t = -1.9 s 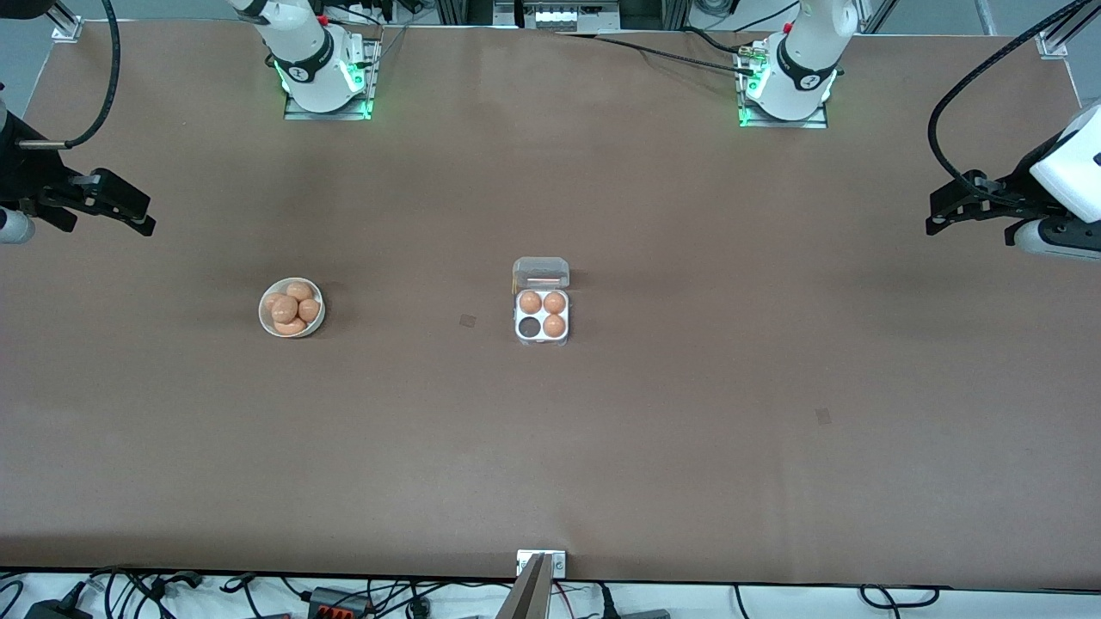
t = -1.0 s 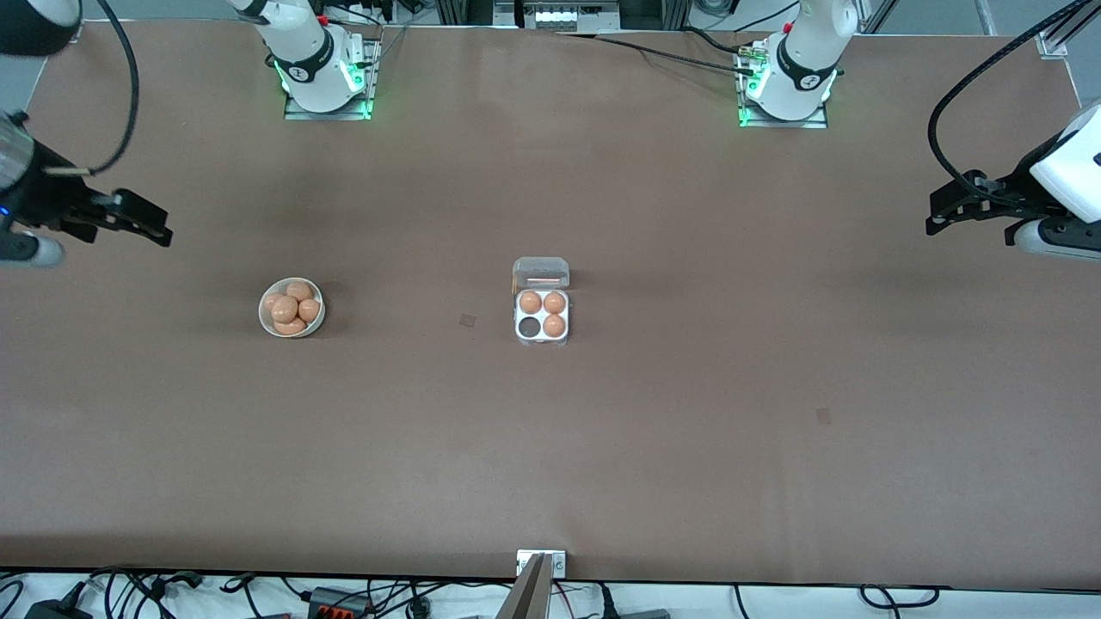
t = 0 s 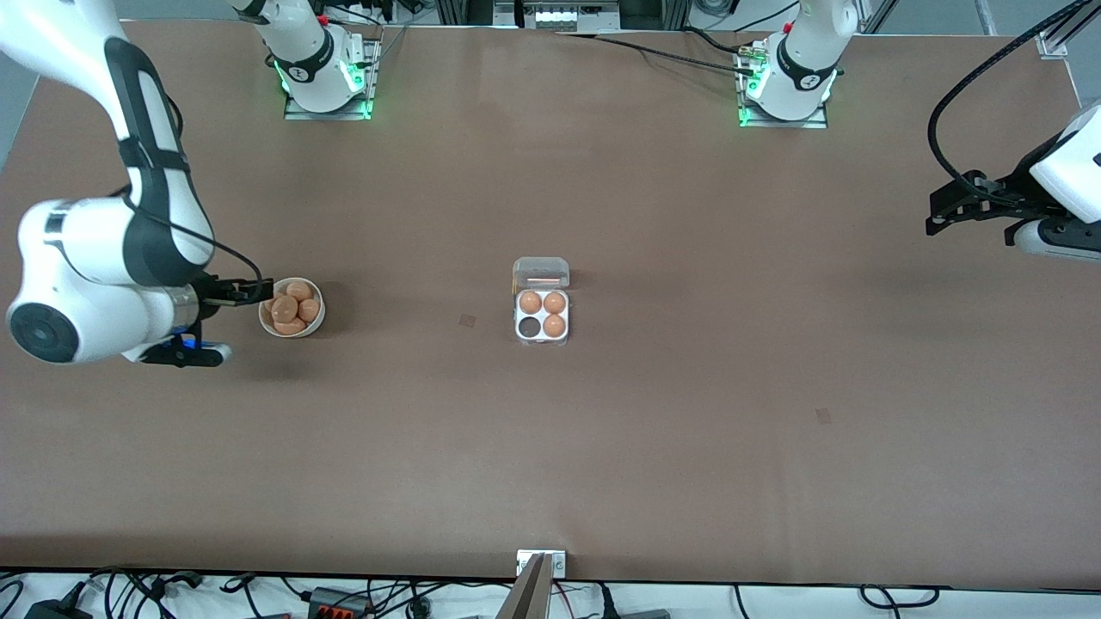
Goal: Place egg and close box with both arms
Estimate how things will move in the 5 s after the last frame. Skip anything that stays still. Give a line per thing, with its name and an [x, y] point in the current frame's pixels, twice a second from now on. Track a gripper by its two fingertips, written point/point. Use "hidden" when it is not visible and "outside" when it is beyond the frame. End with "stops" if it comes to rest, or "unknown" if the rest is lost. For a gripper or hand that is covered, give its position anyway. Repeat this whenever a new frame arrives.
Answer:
brown egg: [284, 309] [284, 309] [284, 309] [284, 309] [284, 309] [284, 308] [283, 307] [276, 306] [264, 326] [307, 358] [417, 354]
robot's right gripper: [217, 281]/[267, 284] [236, 298]/[282, 301] [245, 309]/[290, 312] [251, 313]/[295, 316] [257, 313]/[300, 316] [261, 311]/[299, 314] [272, 309]/[293, 311] [268, 309]/[289, 310] [248, 326]/[273, 326] [292, 362]/[320, 357] [404, 365]/[430, 357]

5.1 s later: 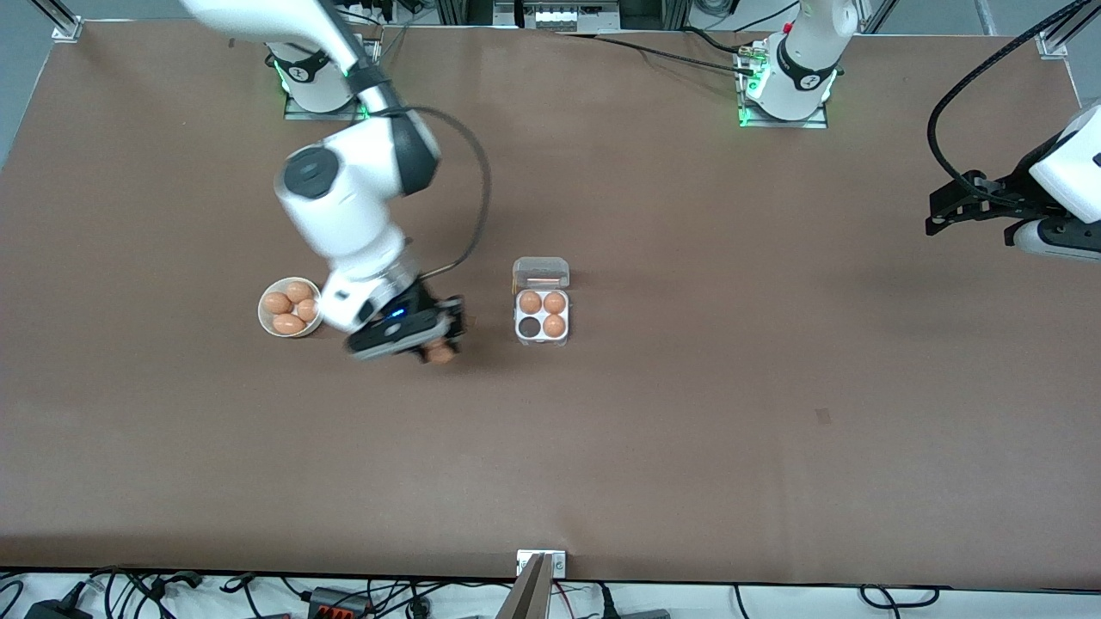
brown egg: [439, 351] [498, 338] [517, 332] [531, 326] stops
robot's left gripper: [931, 228]/[1005, 238] [931, 228]/[1005, 238] [931, 228]/[1004, 238] [930, 228]/[1004, 238] [930, 228]/[1004, 238] [929, 228]/[1003, 238] [922, 229]/[994, 239] [917, 237]/[976, 246] [919, 230]/[926, 231] [803, 199]/[804, 199] [660, 201]/[661, 201]
robot's right gripper: [428, 358]/[454, 350] [490, 347]/[513, 337] [516, 339]/[538, 329] [522, 336]/[543, 326] [507, 340]/[546, 320] [480, 338]/[526, 320] [308, 313]/[366, 307] [87, 237]/[145, 252] [54, 201]/[116, 220] [60, 205]/[121, 224] [89, 208]/[153, 222]

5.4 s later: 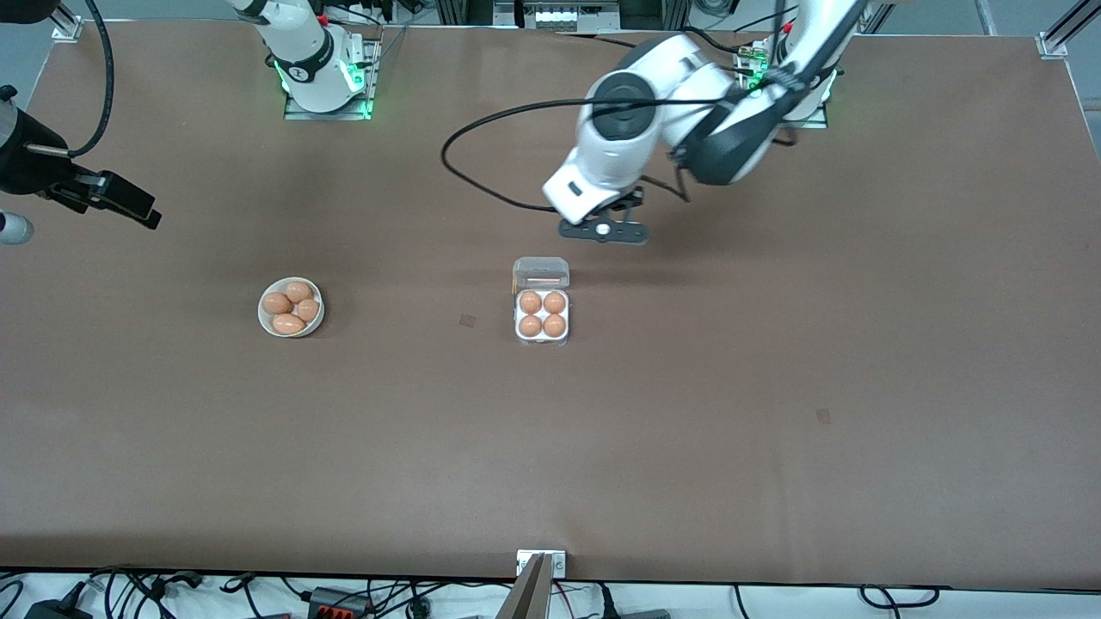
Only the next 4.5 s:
robot's left gripper: [595, 210]/[596, 210] [553, 226]/[554, 226] [545, 274]/[545, 274] [556, 293]/[557, 293] [618, 237]/[619, 237] [748, 284]/[749, 284] [826, 296]/[867, 307] [854, 265]/[920, 281] [904, 227]/[974, 236] [911, 218]/[978, 223]

